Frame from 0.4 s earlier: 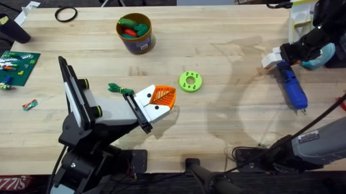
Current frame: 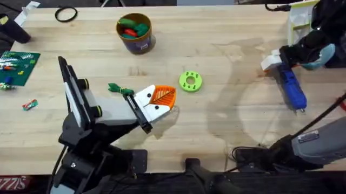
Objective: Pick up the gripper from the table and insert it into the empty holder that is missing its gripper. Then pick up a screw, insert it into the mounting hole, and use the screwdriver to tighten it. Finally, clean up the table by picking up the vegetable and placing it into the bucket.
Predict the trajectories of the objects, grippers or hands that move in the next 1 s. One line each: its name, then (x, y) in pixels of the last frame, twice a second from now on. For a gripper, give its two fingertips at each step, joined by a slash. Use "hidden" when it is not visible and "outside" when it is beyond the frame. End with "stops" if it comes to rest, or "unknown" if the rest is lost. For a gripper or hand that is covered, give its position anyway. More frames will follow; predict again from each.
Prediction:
right gripper: (266, 72)/(264, 68) (272, 81)/(270, 78) (269, 85)/(267, 81)

